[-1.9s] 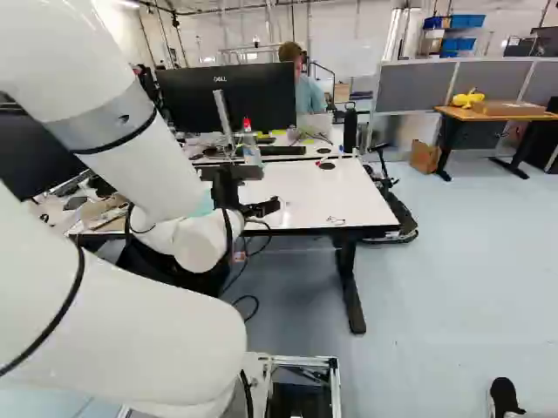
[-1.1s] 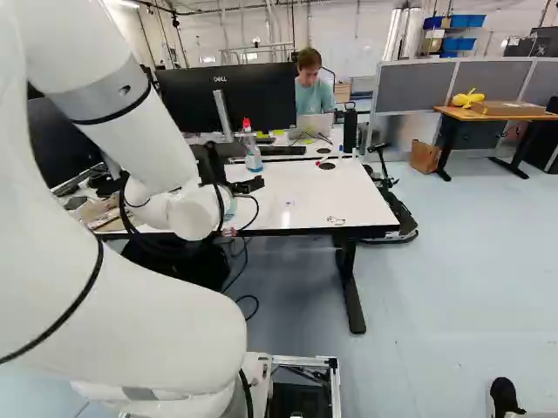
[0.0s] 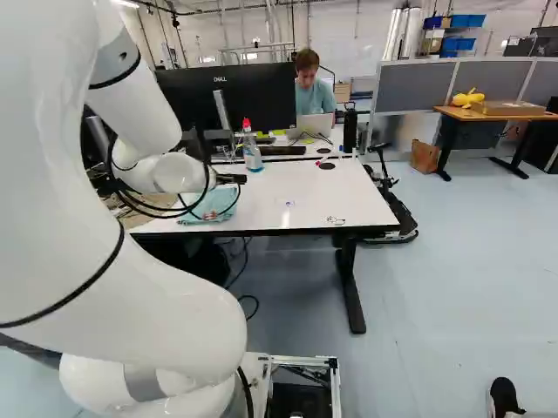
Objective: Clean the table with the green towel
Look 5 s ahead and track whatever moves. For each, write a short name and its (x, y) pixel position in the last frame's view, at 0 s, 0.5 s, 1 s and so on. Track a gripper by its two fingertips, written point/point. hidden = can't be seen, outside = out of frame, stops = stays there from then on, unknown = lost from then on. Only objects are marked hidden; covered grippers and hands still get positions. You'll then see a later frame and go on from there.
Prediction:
green towel: (210, 206) (210, 206) (210, 206) (210, 206) (210, 206) (208, 206) (208, 205) (208, 204) (214, 201) (228, 196) (241, 194)
robot's right gripper: (208, 184)/(244, 182) (200, 190)/(236, 188) (198, 185)/(234, 185) (201, 193)/(235, 192) (204, 201)/(237, 200) (204, 201)/(237, 200) (217, 202)/(226, 202) (219, 199)/(223, 199) (221, 191)/(225, 191) (233, 183)/(237, 184) (246, 183)/(250, 184)

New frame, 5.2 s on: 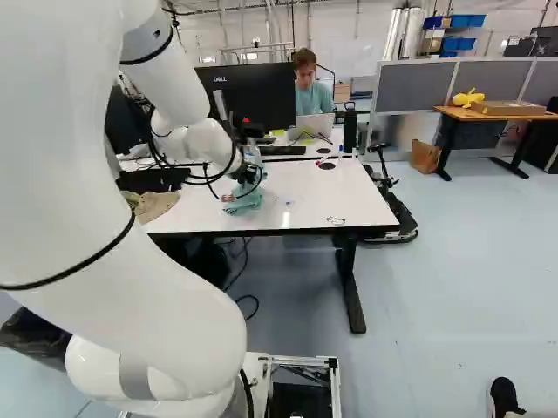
green towel: (246, 194) (257, 195) (265, 197) (267, 202) (268, 204) (267, 206) (266, 207) (269, 207) (276, 205) (289, 202) (289, 207)
robot's right gripper: (251, 184)/(255, 184) (263, 185)/(268, 185) (272, 186)/(276, 187) (273, 194)/(277, 195) (273, 198)/(277, 198) (272, 200)/(276, 201) (272, 203)/(276, 203) (273, 202)/(277, 203) (286, 200)/(290, 201) (300, 197)/(304, 198) (305, 201)/(309, 203)

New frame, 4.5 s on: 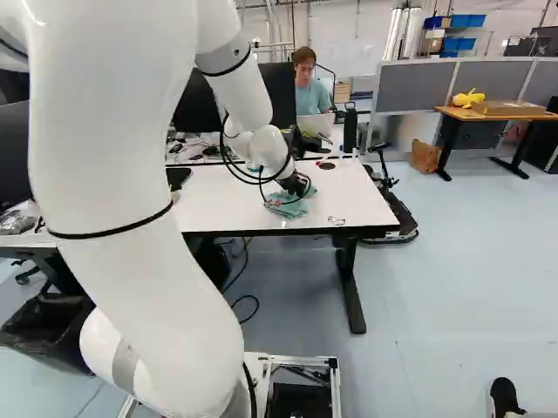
green towel: (289, 202) (289, 207) (289, 212) (280, 212) (270, 211) (263, 207) (268, 200) (278, 198) (285, 200) (292, 202) (289, 208)
robot's right gripper: (300, 197)/(304, 198) (305, 201)/(309, 203) (301, 209)/(305, 211) (289, 210)/(293, 212) (276, 208)/(280, 209) (270, 202)/(274, 203) (275, 195)/(279, 196) (287, 193)/(291, 194) (300, 193)/(304, 194) (303, 198)/(307, 199) (298, 205)/(302, 206)

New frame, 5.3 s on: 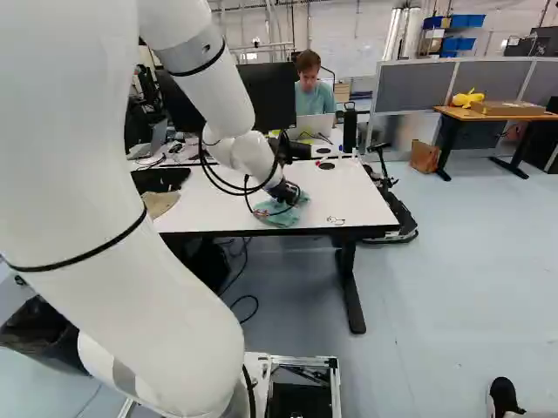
green towel: (282, 210) (269, 211) (258, 212) (256, 207) (256, 208) (255, 212) (255, 212) (263, 207) (271, 202) (284, 201) (299, 202)
robot's right gripper: (290, 206)/(294, 207) (277, 205)/(281, 206) (265, 205)/(270, 206) (264, 197)/(269, 198) (263, 197)/(268, 198) (262, 202)/(266, 203) (262, 202)/(266, 203) (262, 199)/(267, 200) (275, 191)/(280, 192) (290, 189)/(294, 190) (304, 190)/(309, 191)

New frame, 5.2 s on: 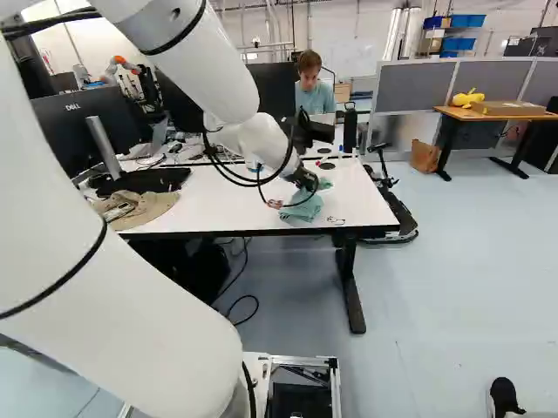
green towel: (304, 202) (319, 204) (319, 204) (318, 208) (318, 212) (317, 216) (315, 219) (315, 221) (319, 222) (332, 224) (323, 225)
robot's right gripper: (310, 190)/(315, 192) (325, 192)/(330, 194) (326, 192)/(330, 194) (325, 197)/(330, 199) (325, 204)/(329, 206) (323, 207)/(328, 209) (320, 213)/(325, 215) (318, 216)/(323, 218) (329, 216)/(334, 219) (345, 218)/(349, 221) (342, 225)/(347, 228)

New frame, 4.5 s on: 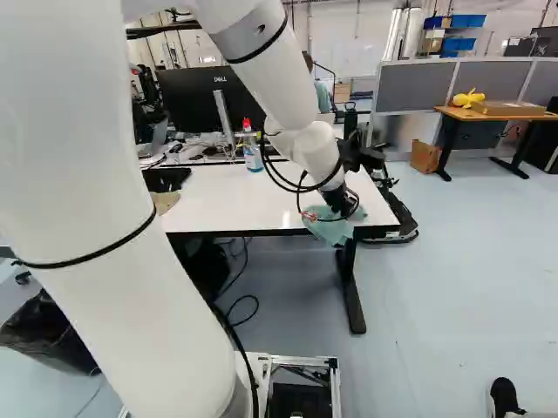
green towel: (332, 224) (323, 225) (313, 227) (308, 223) (305, 216) (304, 211) (304, 210) (299, 213) (292, 217) (287, 218) (281, 213)
robot's right gripper: (345, 218)/(349, 221) (342, 225)/(347, 228) (326, 224)/(331, 227) (314, 217)/(318, 219) (312, 209)/(317, 210) (314, 205)/(318, 207) (313, 199)/(317, 200) (307, 203)/(311, 204) (297, 207)/(301, 208) (292, 208)/(296, 210) (291, 205)/(296, 207)

